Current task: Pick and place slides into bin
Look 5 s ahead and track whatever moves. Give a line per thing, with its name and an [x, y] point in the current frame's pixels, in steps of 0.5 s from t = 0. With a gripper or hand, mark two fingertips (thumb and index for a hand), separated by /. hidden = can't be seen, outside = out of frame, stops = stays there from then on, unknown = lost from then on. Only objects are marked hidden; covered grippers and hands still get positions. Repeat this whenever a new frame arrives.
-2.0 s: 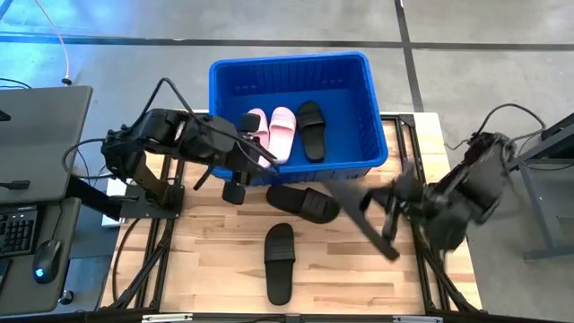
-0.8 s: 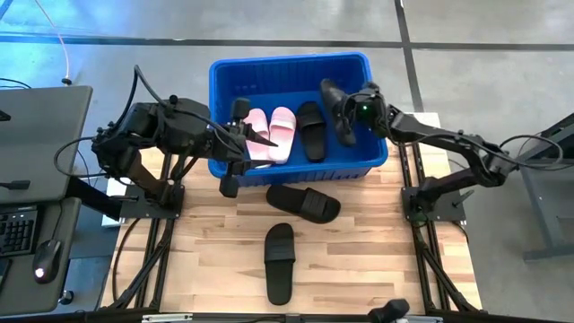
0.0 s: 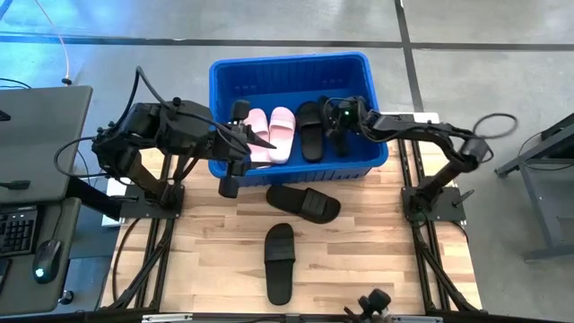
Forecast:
black slide sandal: [280, 263] [280, 263] [280, 263] [280, 263] [280, 263] [279, 261] [277, 242] [275, 221] [270, 179] [266, 135] [271, 114]
robot's left gripper: [275, 149]/[273, 163] [271, 155]/[269, 168] [275, 225]/[270, 236] [287, 258]/[285, 269] [287, 256]/[288, 266] [280, 248]/[281, 257] [279, 249]/[280, 250] [274, 237]/[274, 237] [270, 152]/[270, 152] [263, 109]/[263, 110] [277, 94]/[277, 94]
robot's right gripper: [331, 120]/[337, 112] [331, 133]/[335, 125] [341, 198]/[340, 190] [328, 205]/[329, 197] [332, 209]/[332, 201] [332, 208]/[332, 200] [332, 208]/[332, 200] [333, 210]/[332, 202] [337, 222]/[339, 216] [329, 210]/[333, 209] [302, 203]/[307, 204]

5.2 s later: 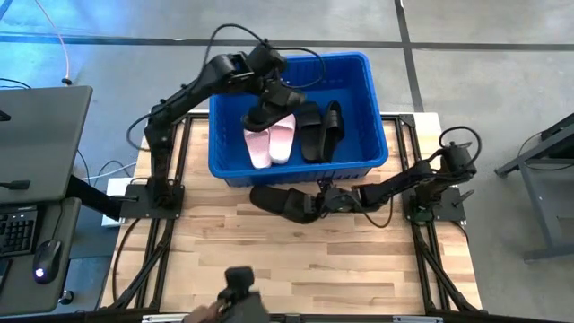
black slide sandal: [286, 204] [286, 204] [286, 204] [286, 204] [286, 204] [283, 204] [268, 212] [262, 184] [265, 126] [283, 128] [281, 148]
human hand: [226, 314]/[222, 301] [231, 271]/[224, 255] [220, 271]/[213, 254] [217, 273]/[210, 253] [219, 280]/[212, 258] [217, 295]/[208, 274] [200, 313]/[190, 298] outside outside outside outside
robot's left gripper: [282, 93]/[282, 93] [287, 85]/[287, 85] [272, 97]/[272, 98] [269, 87]/[266, 97] [277, 73]/[273, 88] [281, 64]/[278, 78] [269, 62]/[266, 75] [254, 56]/[254, 68] [228, 53]/[230, 66] [196, 40]/[201, 53] [196, 48]/[201, 61]
robot's right gripper: [295, 204]/[300, 204] [295, 209]/[300, 209] [294, 211]/[299, 211] [296, 220]/[301, 220] [305, 213]/[311, 214] [292, 208]/[298, 209] [284, 215]/[284, 214] [286, 195]/[286, 195] [278, 136]/[278, 136] [299, 124]/[299, 124] [280, 153]/[281, 153]

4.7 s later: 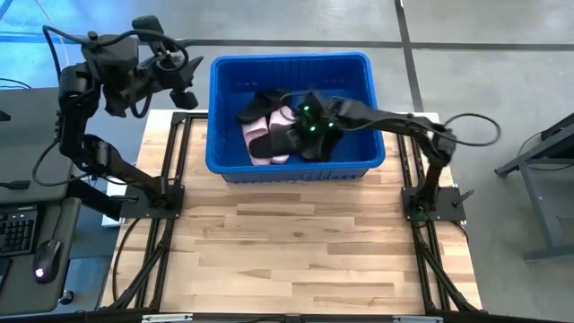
black slide sandal: [285, 142] [278, 151] [277, 155] stops
robot's left gripper: [196, 42]/[202, 56] [196, 53]/[200, 66] [189, 57]/[194, 70] [147, 90]/[151, 104] [175, 115]/[177, 127] [197, 137]/[199, 148] [198, 137]/[201, 147] [206, 141]/[209, 150] [214, 149]/[216, 159] [217, 155]/[219, 164] [225, 163]/[227, 172]
robot's right gripper: [289, 140]/[289, 140] [282, 157]/[285, 155] [292, 150]/[297, 148] [341, 126]/[343, 120] [355, 139]/[355, 131] [372, 160]/[370, 153] [370, 164]/[368, 158] [371, 164]/[369, 158] [371, 167]/[368, 161] [371, 177]/[368, 170] [364, 196]/[361, 188]

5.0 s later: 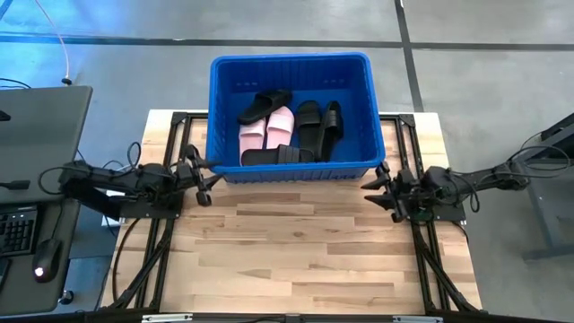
robot's right gripper: [364, 196]/[361, 188] [362, 205]/[359, 196] [364, 215]/[359, 206] [362, 216]/[358, 208] stops

